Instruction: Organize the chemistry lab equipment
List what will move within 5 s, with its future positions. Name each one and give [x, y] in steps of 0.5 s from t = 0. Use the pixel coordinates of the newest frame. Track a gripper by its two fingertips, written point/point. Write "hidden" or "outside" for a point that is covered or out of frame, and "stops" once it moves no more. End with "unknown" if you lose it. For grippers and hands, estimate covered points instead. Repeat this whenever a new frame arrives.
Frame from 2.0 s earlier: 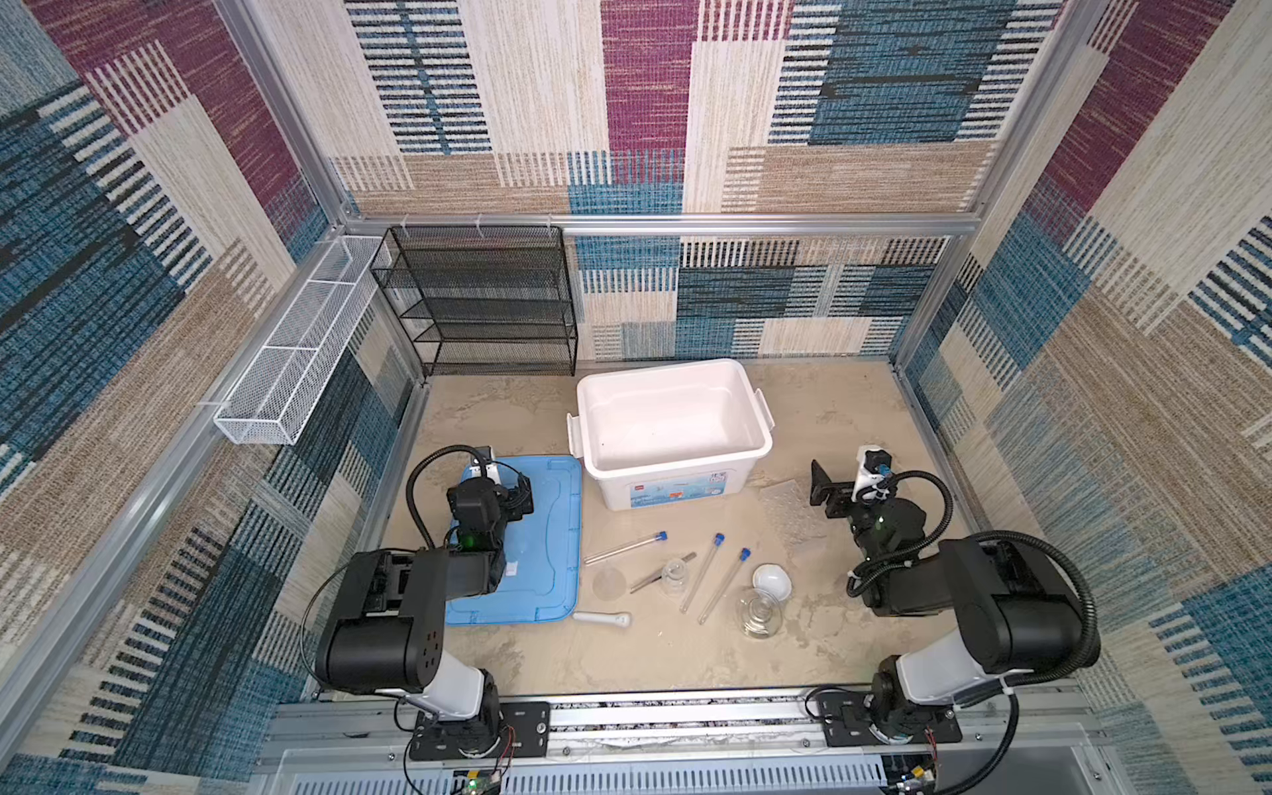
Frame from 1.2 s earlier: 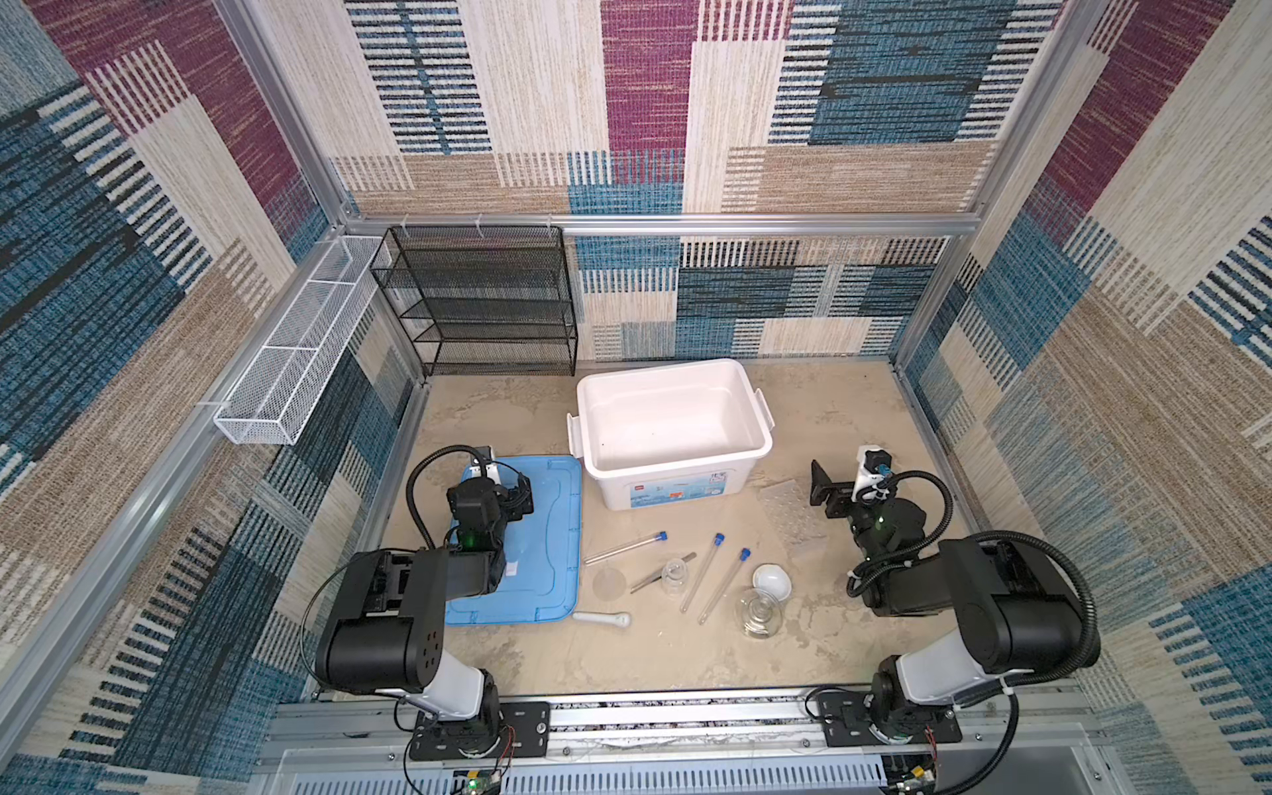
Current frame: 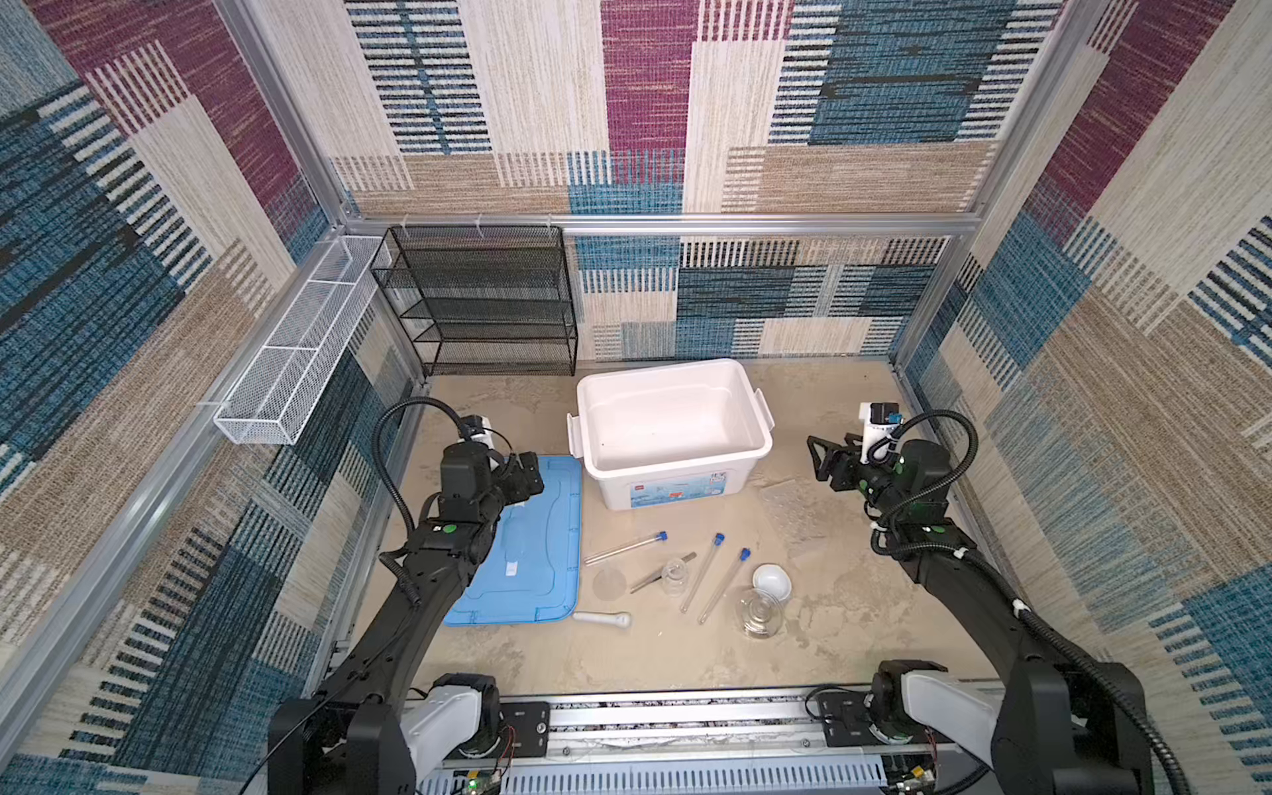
robot's left gripper: [487, 469]/[534, 457] [523, 506]/[566, 497] [564, 535]/[600, 533] [575, 536]/[605, 537] [586, 542]/[613, 547] [591, 545]/[613, 552] [599, 546]/[619, 553] [603, 536]/[625, 543] [610, 526]/[630, 535] [620, 534]/[637, 543] [625, 547]/[642, 555]
robot's right gripper: [810, 439]/[845, 437] [761, 463]/[788, 458] [743, 482]/[769, 474] [742, 493]/[768, 483] [743, 501]/[768, 491] [741, 509]/[765, 499] [735, 509]/[759, 501] [723, 499]/[745, 493] [715, 480]/[737, 477] stops

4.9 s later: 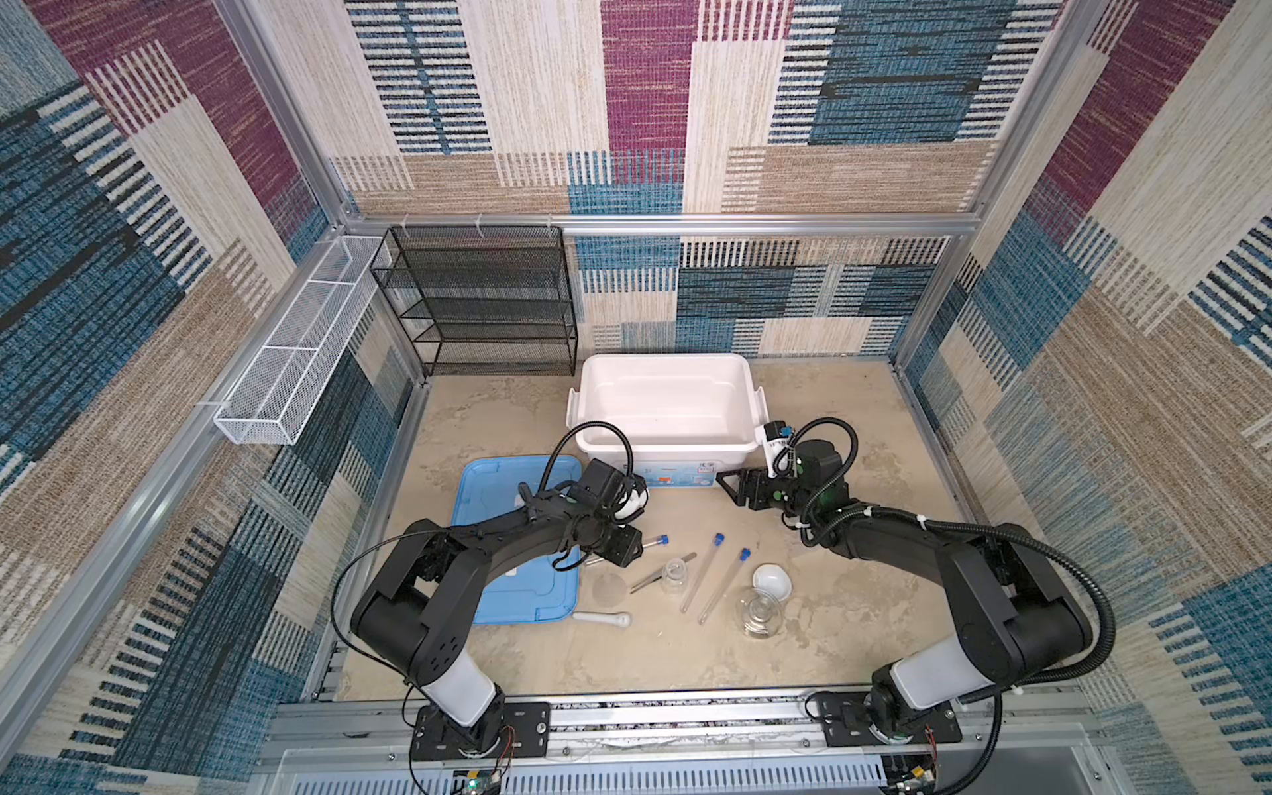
blue-capped test tube: [628, 551] [628, 553] [626, 547] [625, 540] [624, 535] [624, 535] [624, 535] [630, 530] [654, 524] [684, 520] [696, 517]
robot's left gripper: [625, 545]/[641, 553] [625, 546]/[640, 554] [625, 537]/[639, 544] [628, 533]/[638, 539] [629, 530]/[637, 534] [630, 529]/[636, 533] [629, 531]/[635, 535] [633, 514]/[639, 519] [653, 508]/[658, 514] [680, 511]/[685, 517] [692, 511]/[697, 518]
robot's right gripper: [717, 477]/[741, 474] [718, 482]/[743, 477] [719, 487]/[751, 479] [728, 488]/[765, 480] [731, 491]/[768, 483] [731, 491]/[767, 484] [727, 496]/[759, 489] [721, 501]/[745, 494] [714, 502]/[731, 494] [711, 502]/[725, 496] [709, 504]/[720, 500]

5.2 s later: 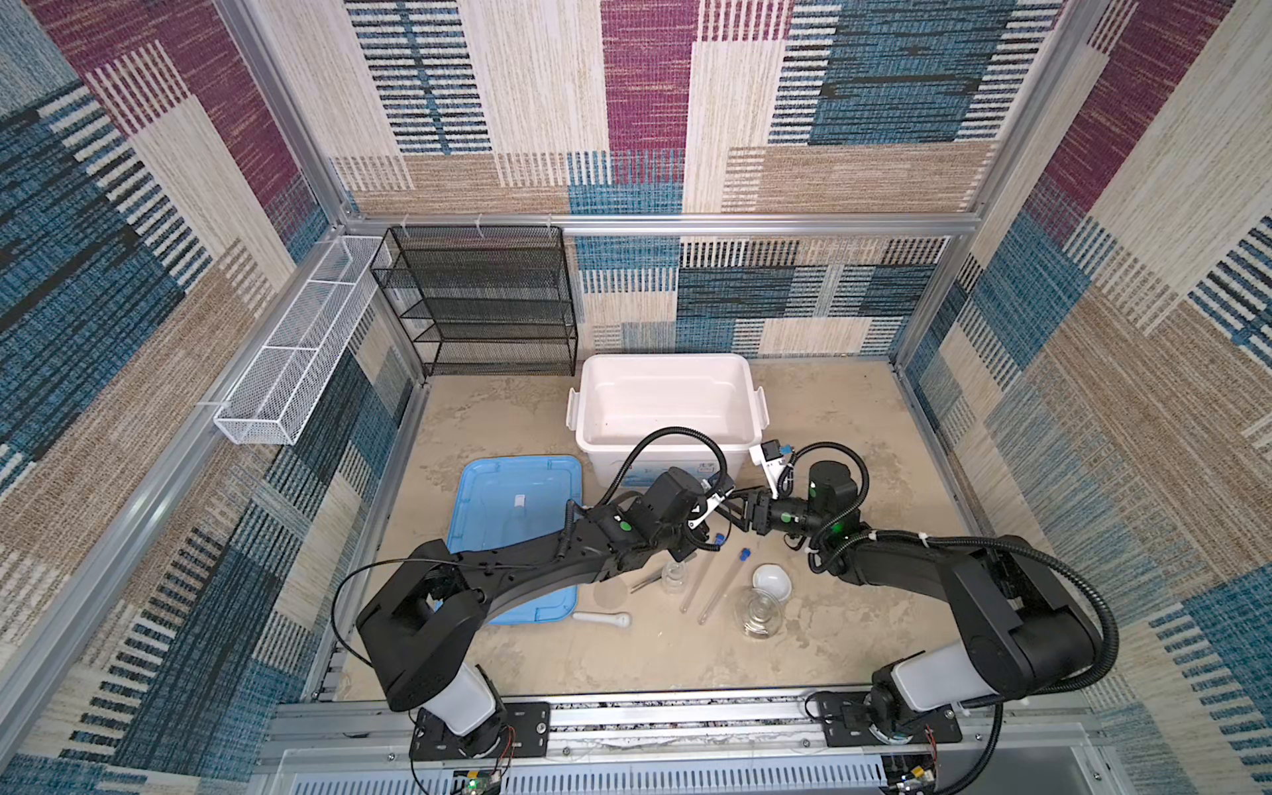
blue-capped test tube: [700, 517] [702, 517] [702, 517] [708, 507] [736, 492] [777, 476] stops
robot's left gripper: [695, 511]/[700, 517] [698, 512]/[703, 518] [700, 511]/[705, 517] [694, 505]/[705, 519] [657, 497]/[688, 528] [652, 499]/[685, 528] stops
robot's right gripper: [709, 502]/[719, 498] [710, 500]/[715, 498] [712, 499]/[715, 498] [714, 497]/[717, 496] [735, 461]/[741, 460] [773, 444]/[781, 443] [788, 451]/[796, 450] stops

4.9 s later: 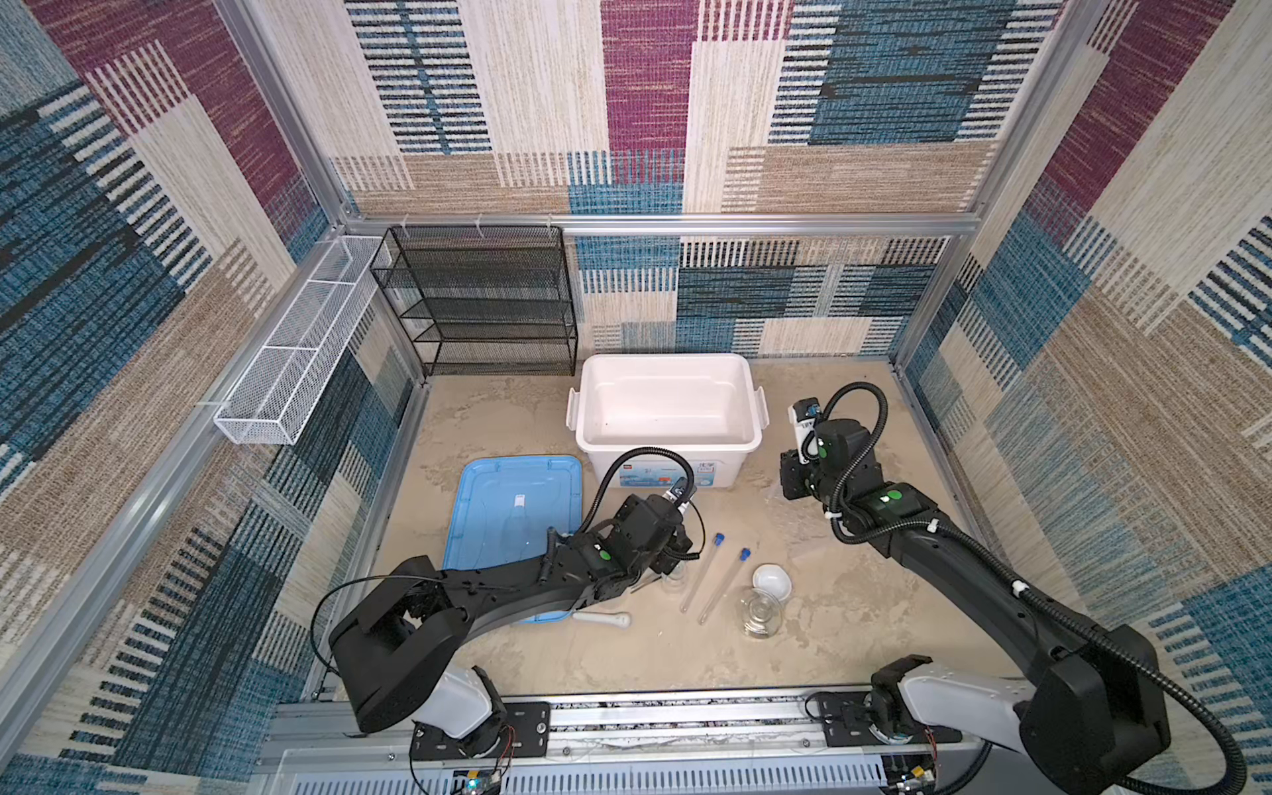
small glass beaker: [674, 576] [674, 576] [674, 576] [674, 576] [674, 576] [674, 576] [674, 576] [672, 578] [652, 592] stops
robot's left gripper: [646, 505]/[681, 533] [646, 505]/[681, 533] [646, 506]/[680, 534] [654, 498]/[689, 527] [684, 510]/[713, 542] [701, 532]/[720, 554] [703, 545]/[719, 563] [705, 549]/[718, 563] [703, 556]/[715, 569] [700, 558]/[711, 570] [695, 568]/[704, 577]
robot's right gripper: [783, 457]/[791, 455] [781, 461]/[790, 459] [780, 468]/[789, 466] [774, 470]/[793, 466] [762, 471]/[805, 461] [771, 467]/[820, 459] stops

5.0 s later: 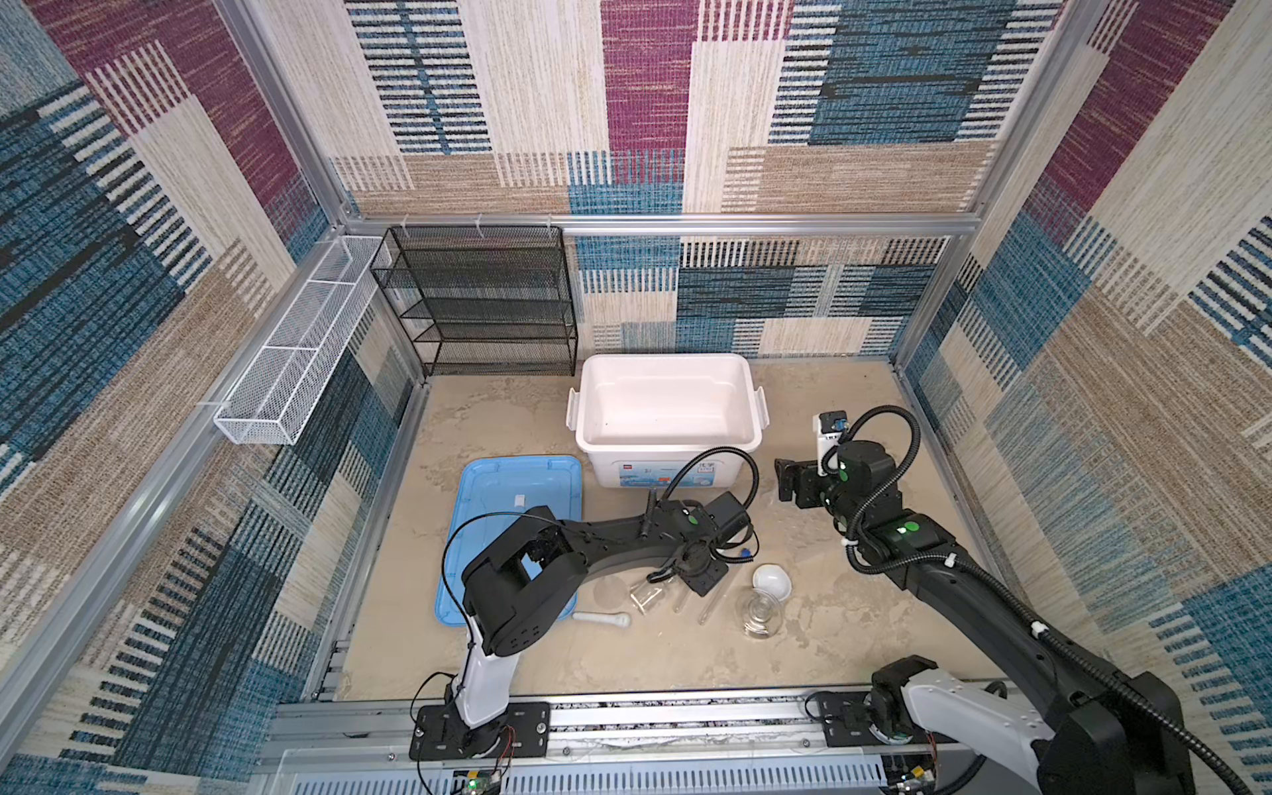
blue-capped test tube: [696, 574] [697, 564] [698, 545] [702, 531] [708, 519] [710, 515] [711, 513] [731, 495] [799, 503] stops
robot's left gripper: [695, 568]/[704, 577] [698, 562]/[704, 567] [702, 531]/[707, 536] [706, 515]/[712, 521] [708, 512]/[714, 517] [708, 512]/[713, 518] [709, 513]/[714, 518] [689, 497]/[722, 527] [676, 506]/[712, 538] [675, 513]/[710, 545] [678, 521]/[712, 553]
robot's right gripper: [777, 462]/[827, 457] [772, 462]/[819, 456] [759, 467]/[789, 458] [732, 484]/[749, 476] [726, 488]/[736, 483] [724, 490]/[732, 485] [726, 491]/[730, 489] [747, 478]/[752, 476] [780, 479]/[788, 478] [803, 475]/[812, 474] [798, 475]/[807, 474]

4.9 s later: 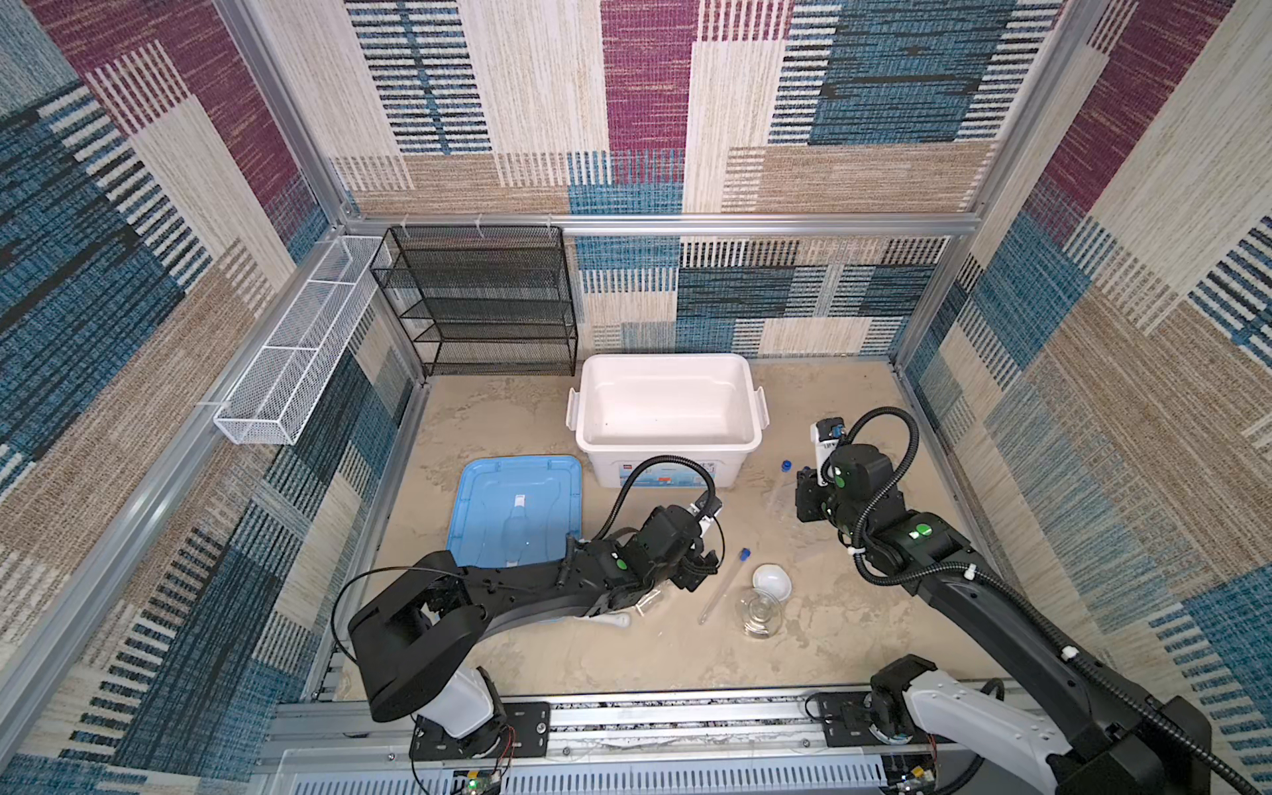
robot's left gripper: [678, 520]/[712, 552] [681, 524]/[714, 557] [685, 527]/[717, 560] [695, 545]/[721, 576] [702, 562]/[723, 589] [704, 572]/[723, 597] [706, 577]/[723, 599] [707, 580]/[717, 592] [709, 568]/[716, 577] [708, 566]/[723, 583] [710, 578]/[720, 589]
robot's right gripper: [799, 475]/[808, 474] [795, 477]/[804, 476] [792, 483]/[801, 481] [792, 485]/[800, 484] [792, 485]/[802, 483] [783, 482]/[810, 479] [780, 481]/[815, 477] [779, 482]/[818, 479] [772, 477]/[824, 472] stops

